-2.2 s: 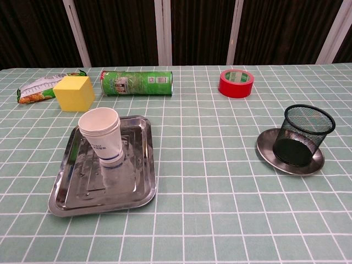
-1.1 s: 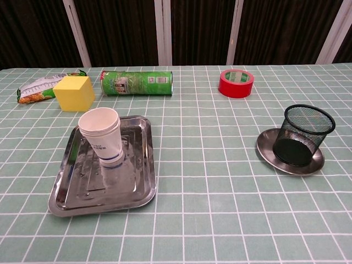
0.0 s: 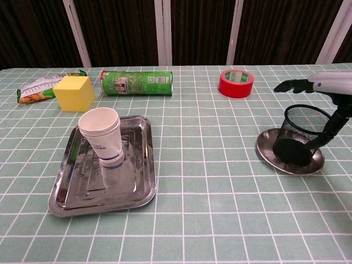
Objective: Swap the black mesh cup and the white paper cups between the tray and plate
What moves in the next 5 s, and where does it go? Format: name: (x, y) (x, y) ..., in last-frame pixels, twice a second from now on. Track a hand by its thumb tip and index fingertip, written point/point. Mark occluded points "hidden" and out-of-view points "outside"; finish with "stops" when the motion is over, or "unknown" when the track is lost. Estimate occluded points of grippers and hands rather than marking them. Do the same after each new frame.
black mesh cup: (303, 135) (303, 135) (303, 134) (268, 121) (224, 106) (215, 119) stops
left robot hand: outside outside outside outside outside outside outside outside (13, 122)/(69, 74) (69, 141)/(114, 100) (86, 142)/(125, 105)
right robot hand: (304, 147)/(274, 90) (312, 147)/(284, 100) (314, 142)/(290, 105) (277, 126)/(259, 93) (232, 108)/(218, 78) (224, 122)/(206, 80) (297, 127)/(274, 67) outside outside outside outside

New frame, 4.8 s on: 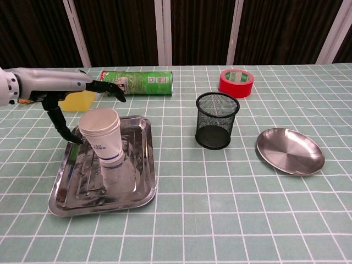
stack of white paper cups: (103, 135) (103, 135) (102, 135) (108, 129) (133, 111) (174, 126) (205, 148) (219, 159) stops
left robot hand: (83, 143)/(125, 101) (89, 141)/(125, 108) (90, 139)/(121, 116) (100, 131)/(126, 110) (124, 111)/(151, 89) (169, 126)/(195, 106) (201, 151)/(226, 129) (202, 157)/(236, 124) (217, 116)/(250, 72) (213, 105)/(241, 64) (215, 120)/(243, 84)

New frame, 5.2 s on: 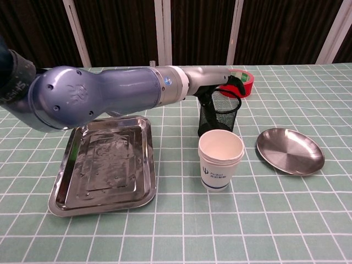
black mesh cup: (218, 116) (214, 111) (189, 96) (135, 95) (100, 131) (99, 143) stops
left robot hand: (216, 127)/(244, 94) (220, 120)/(240, 94) (200, 104)/(214, 80) (143, 102)/(160, 76) (104, 140)/(127, 108) (86, 145)/(116, 100) (71, 136)/(107, 80) outside outside outside outside
right robot hand: outside outside outside outside outside outside outside outside (267, 175)/(226, 111) (240, 176)/(204, 117) (230, 178)/(204, 138)

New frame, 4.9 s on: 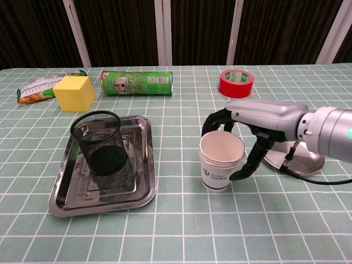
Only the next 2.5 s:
stack of white paper cups: (220, 160) (234, 143) (276, 117) (302, 119) (302, 131) (301, 134)
right robot hand: (230, 178)/(202, 136) (240, 158)/(218, 119) (281, 127)/(263, 92) (308, 127)/(290, 94) (315, 139)/(288, 95) outside

